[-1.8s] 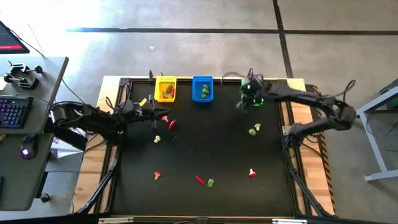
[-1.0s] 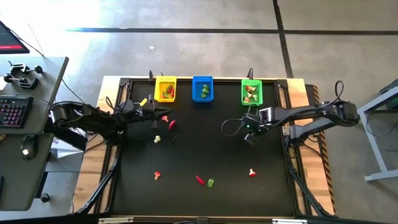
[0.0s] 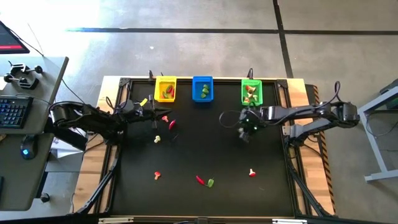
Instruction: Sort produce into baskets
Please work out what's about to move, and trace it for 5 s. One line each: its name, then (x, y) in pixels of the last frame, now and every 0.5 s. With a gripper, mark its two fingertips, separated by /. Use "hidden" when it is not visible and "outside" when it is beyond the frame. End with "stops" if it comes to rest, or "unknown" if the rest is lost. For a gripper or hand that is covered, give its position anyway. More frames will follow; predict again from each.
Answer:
round green vegetable: (246, 129) (228, 111) (209, 94) (201, 96) stops
left gripper: (172, 110)/(172, 112) (172, 109)/(171, 111) (172, 108)/(171, 111) (172, 108)/(171, 111) (172, 108)/(172, 111) (178, 114)/(177, 118) (169, 114)/(166, 120) (167, 115)/(164, 121) (167, 117)/(165, 120) stops
right gripper: (246, 127)/(248, 131) (228, 110)/(228, 114) (210, 92)/(208, 96) (205, 89)/(203, 96) (205, 93)/(203, 100) (216, 101)/(216, 108) (218, 106)/(218, 113) (218, 106)/(218, 113) (216, 106)/(217, 113) (210, 106)/(209, 113) (203, 107)/(200, 114)

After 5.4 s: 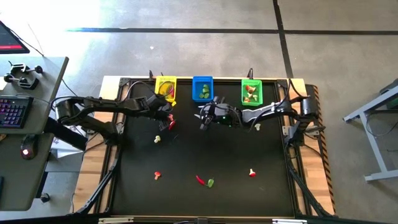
pinkish red mushroom: (170, 117) (175, 120) (180, 124) hidden hidden hidden hidden hidden hidden hidden hidden
left gripper: (171, 115)/(169, 118) (175, 118)/(173, 122) (179, 121)/(177, 125) (179, 121)/(177, 126) (177, 119)/(175, 125) (175, 117)/(172, 124) (174, 116)/(171, 123) (174, 116)/(171, 124) (175, 117)/(172, 124) (171, 122)/(167, 129) (164, 130)/(161, 137)
right gripper: (198, 107)/(194, 114) (192, 114)/(189, 120) (185, 120)/(185, 125) (192, 116)/(192, 120) (206, 105)/(206, 109) (221, 93)/(221, 97) (229, 90)/(229, 94) (234, 91)/(233, 96) (238, 93)/(237, 99) (233, 98)/(232, 105) (224, 104)/(223, 111)

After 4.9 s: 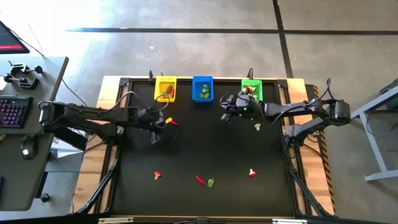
cream mushroom: hidden (157, 139) (168, 131) (179, 123) (188, 116) (195, 110) (195, 111) (196, 111) (213, 103) (231, 96) (245, 90)
left gripper: (165, 129)/(162, 136) (160, 136)/(156, 141) (170, 128)/(167, 133) (180, 121)/(179, 124) (188, 114)/(188, 117) (195, 108)/(195, 111) (195, 109)/(195, 112) (196, 108)/(195, 113) (195, 107)/(194, 112) (194, 106)/(193, 112) (193, 109)/(192, 115)
right gripper: (224, 104)/(223, 111) (223, 103)/(222, 110) (219, 104)/(218, 110) (216, 104)/(215, 110) (207, 105)/(207, 110) (199, 106)/(199, 111) (196, 108)/(197, 111) (197, 109)/(197, 111) (215, 102)/(214, 105) (232, 95)/(232, 98) (246, 91)/(244, 95)

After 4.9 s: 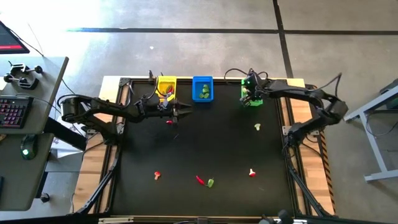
red chili pepper: (200, 180) (200, 180) (200, 180) (200, 180) (200, 180) (200, 180) (202, 162) (203, 131) (175, 88) (168, 88) (167, 88)
left gripper: (193, 106)/(192, 112) (192, 123)/(191, 129) (191, 140)/(189, 146) (191, 156)/(189, 162) (197, 170)/(193, 176) (201, 178)/(197, 182) (201, 160)/(199, 163) (201, 129)/(201, 133) (173, 86)/(175, 90) (166, 86)/(169, 90) (165, 86)/(172, 91)
right gripper: (247, 89)/(246, 93) (240, 99)/(238, 104) (234, 109)/(230, 114) (228, 117)/(224, 123) (228, 118)/(224, 124) stops

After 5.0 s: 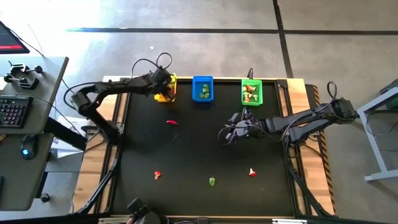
left gripper: (165, 86)/(172, 91) (174, 100)/(174, 106) (183, 124)/(180, 130) (188, 132)/(186, 137) (188, 131)/(187, 136) (190, 129)/(188, 135) (190, 128)/(189, 133) (189, 126)/(189, 131) (190, 126)/(189, 132) (187, 130)/(185, 136) (173, 145)/(169, 150)
right gripper: (228, 120)/(225, 126) (226, 126)/(224, 131) (223, 148)/(221, 156) (232, 161)/(232, 169) (250, 169)/(253, 176) (251, 171)/(252, 175) (241, 165)/(243, 168) (239, 109)/(239, 112) (251, 89)/(249, 93) (253, 89)/(251, 95) (241, 93)/(239, 100)

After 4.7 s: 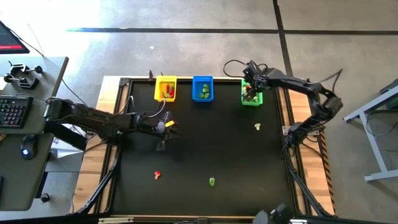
red mushroom with peach stem: (157, 175) (157, 175) (157, 175) (158, 175) (171, 158) (187, 120) (197, 101) (200, 102) (202, 99) hidden hidden
left gripper: (182, 133)/(180, 138) (166, 153)/(162, 158) (160, 168)/(154, 172) (159, 172)/(155, 175) (172, 156)/(169, 158) (187, 119)/(186, 122) (196, 100)/(196, 104) (199, 101)/(199, 104) (201, 101)/(200, 107) (199, 101)/(198, 107) (196, 101)/(195, 106)
right gripper: (252, 88)/(250, 95) (234, 96)/(232, 103) (223, 103)/(223, 109) (220, 106)/(221, 112) (219, 105)/(217, 112) (210, 104)/(208, 111) (201, 101)/(201, 108) (201, 102)/(201, 106) (203, 100)/(203, 103) (222, 93)/(222, 96) (246, 86)/(245, 90)

